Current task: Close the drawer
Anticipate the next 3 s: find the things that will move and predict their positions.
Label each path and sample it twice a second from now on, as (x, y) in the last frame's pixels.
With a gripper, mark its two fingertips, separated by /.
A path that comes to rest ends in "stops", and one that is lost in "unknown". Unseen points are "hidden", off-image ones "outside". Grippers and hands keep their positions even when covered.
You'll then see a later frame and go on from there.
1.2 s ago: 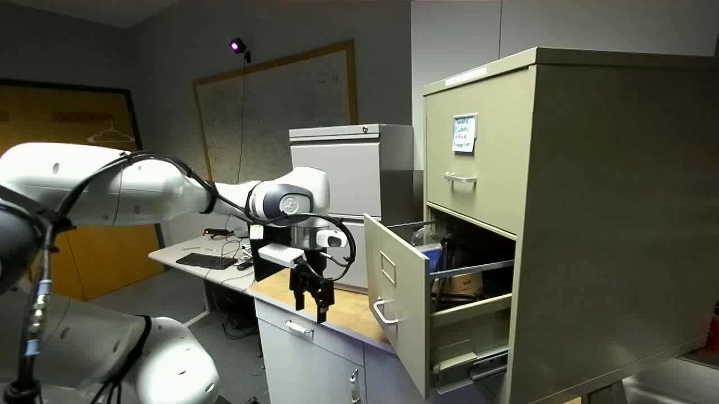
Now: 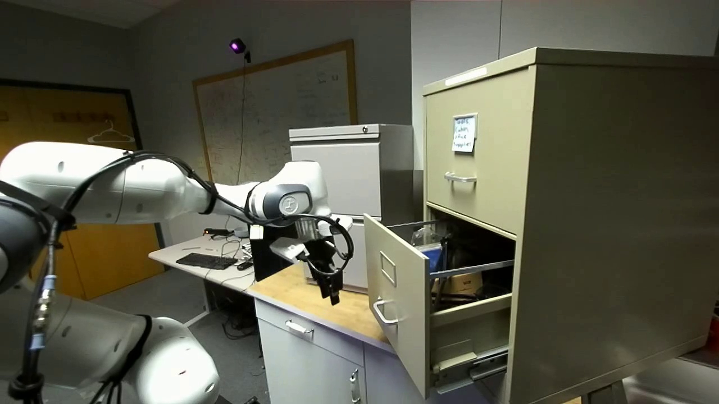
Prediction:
beige filing cabinet drawer: (434, 301) (435, 300) (439, 299) (449, 296) (459, 292) (468, 289) (470, 288)
gripper: (336, 305)/(327, 298) (355, 264)/(355, 264) (377, 252)/(376, 252) (401, 251)/(401, 251) (418, 247)/(418, 247) (434, 244)/(434, 244) (434, 243)/(435, 243)

